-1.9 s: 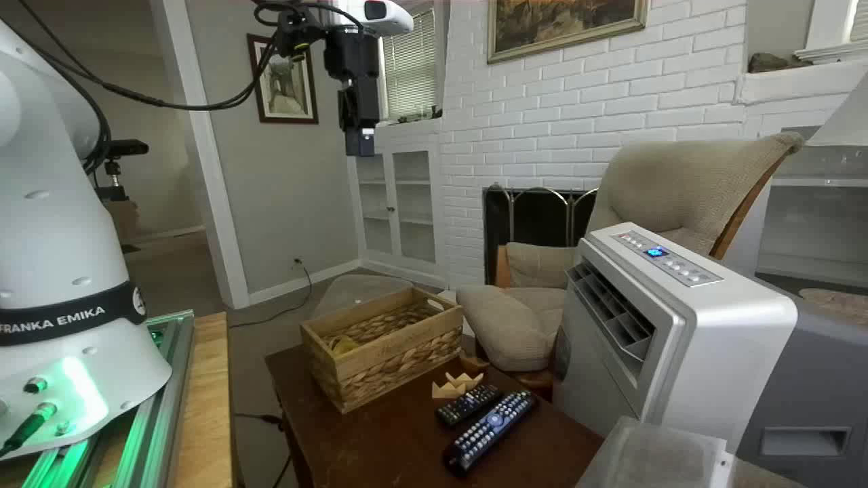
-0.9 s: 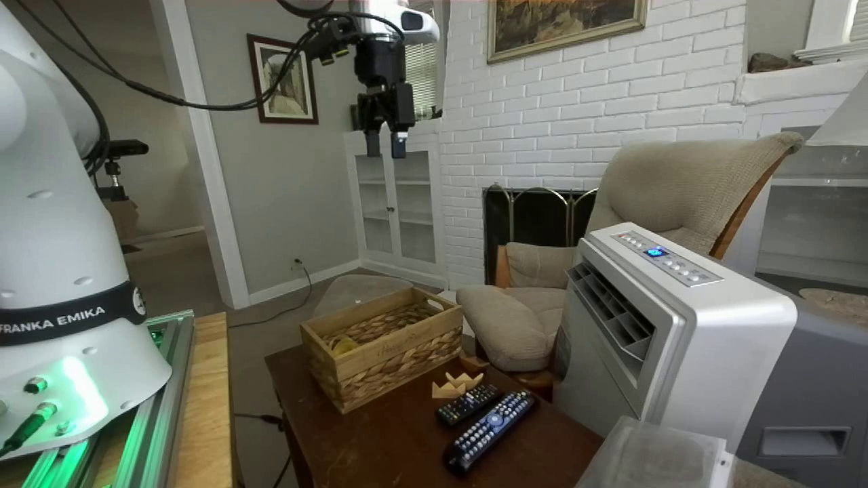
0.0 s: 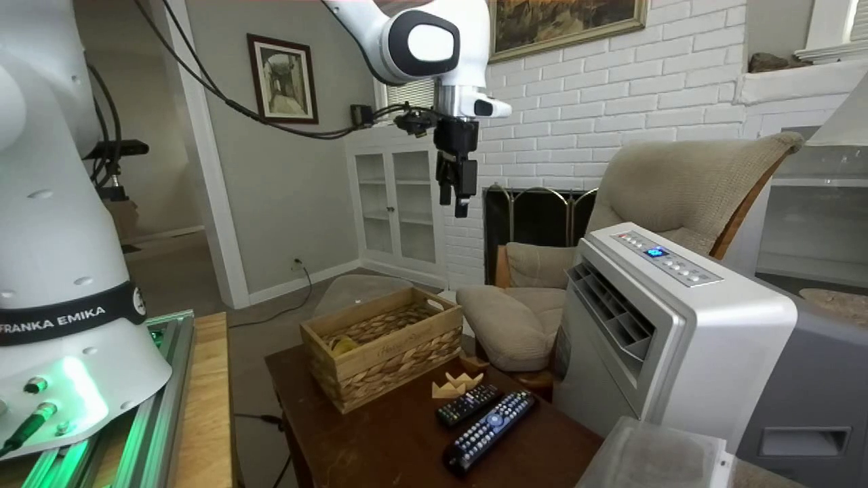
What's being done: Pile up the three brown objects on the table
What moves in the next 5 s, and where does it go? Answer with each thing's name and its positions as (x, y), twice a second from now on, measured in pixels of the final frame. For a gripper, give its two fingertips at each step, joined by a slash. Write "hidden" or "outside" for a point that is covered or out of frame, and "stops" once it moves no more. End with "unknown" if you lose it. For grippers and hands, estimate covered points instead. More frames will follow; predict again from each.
gripper: (462, 217)/(447, 206) (481, 243)/(478, 227) (474, 259)/(480, 244) (475, 273)/(492, 258) (476, 305)/(498, 292) (476, 333)/(498, 321) (467, 345)/(489, 336) (466, 355)/(490, 348) (456, 356)/(481, 352) stops

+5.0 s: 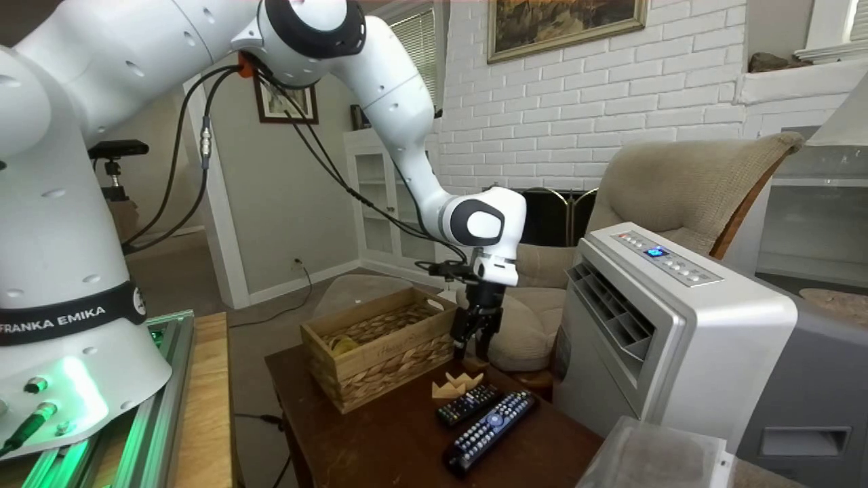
brown wooden piece: (473, 362) (473, 362) (473, 362) (474, 362) (479, 360) (485, 353) (477, 358) (467, 366) (460, 370) stops
gripper: (460, 358)/(482, 352) (462, 360)/(479, 350) (466, 368)/(480, 355) (472, 367)/(479, 358) (477, 364)/(480, 359) (485, 356)/(487, 351) (475, 367)/(475, 361) (468, 373)/(465, 367) (461, 376)/(456, 370) (459, 374)/(453, 368) (456, 372)/(450, 366)

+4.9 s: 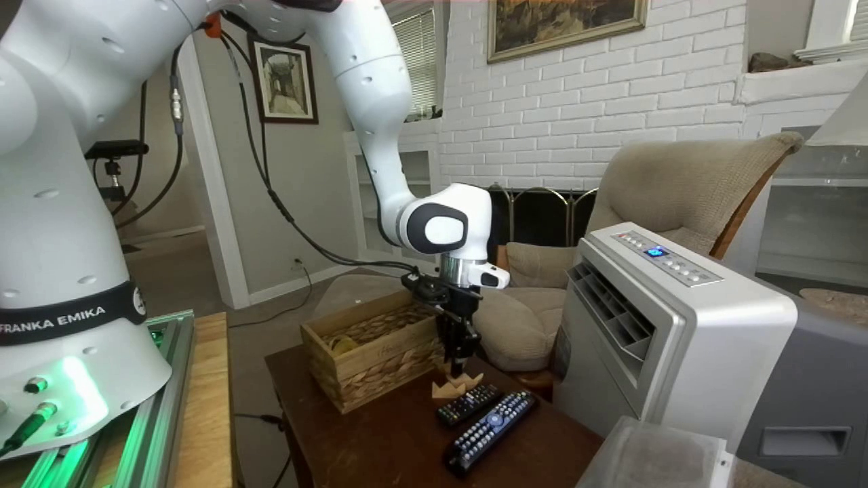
gripper: (456, 372)/(450, 366) (458, 371)/(452, 365) (462, 372)/(455, 366) (464, 375)/(458, 369) (467, 378)/(459, 371) (474, 379)/(455, 362) (482, 374)/(460, 355) (489, 367)/(467, 349) (483, 371)/(463, 353) (473, 375)/(454, 357) (473, 376)/(451, 360)

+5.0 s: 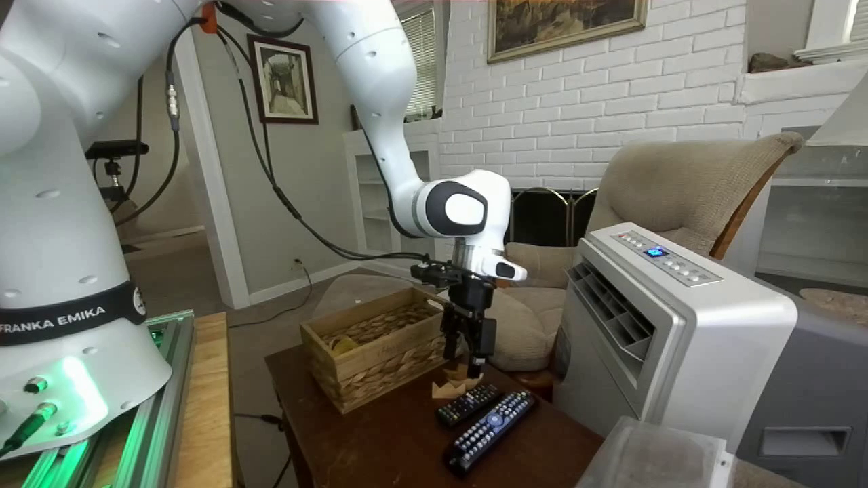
gripper: (473, 376)/(451, 360) (467, 380)/(444, 364) (463, 383)/(439, 366) (460, 384)/(437, 367) (458, 387)/(435, 370) (455, 389)/(432, 371) (452, 389)/(429, 372) (453, 394)/(430, 376) (449, 398)/(432, 384) (443, 397)/(437, 392) (443, 397)/(437, 392)

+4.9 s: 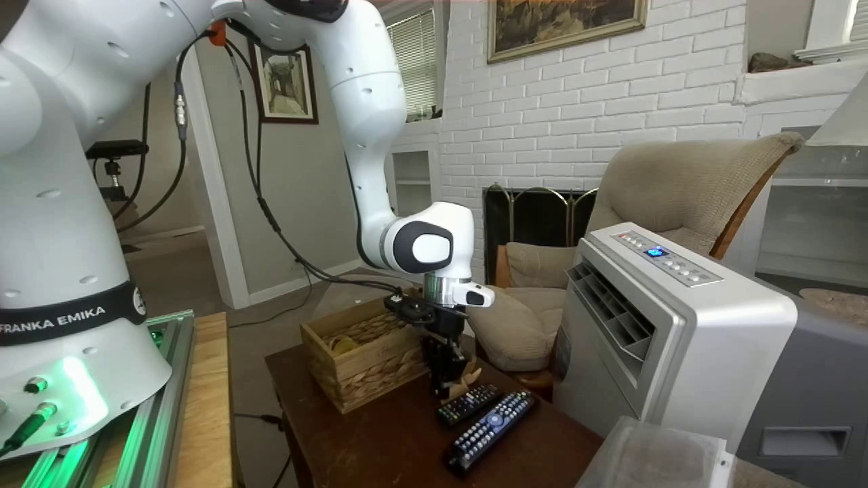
brown wooden piece: (452, 392) (449, 393) (454, 393) (460, 387) (461, 377) (455, 367) (449, 357) (444, 349) (447, 345) (451, 347) (454, 352)
gripper: (443, 397)/(437, 392) (439, 401)/(433, 396) (445, 398)/(439, 393) (451, 391)/(445, 386) (453, 380)/(447, 376) (446, 370)/(441, 366) (430, 359)/(426, 354) (430, 349)/(428, 343) (432, 347)/(432, 341) (435, 347)/(435, 341) (439, 353)/(439, 347)

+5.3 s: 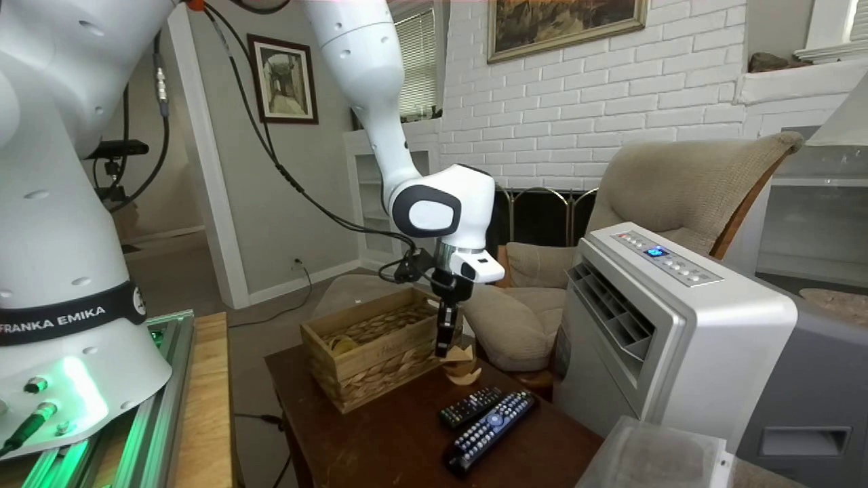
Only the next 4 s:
gripper: (440, 356)/(441, 350) (444, 357)/(445, 351) (444, 358)/(445, 352) (443, 360)/(444, 353) (442, 362)/(445, 344) (447, 362)/(451, 340) (452, 345)/(456, 325) (463, 329)/(453, 310) (453, 314)/(434, 296)

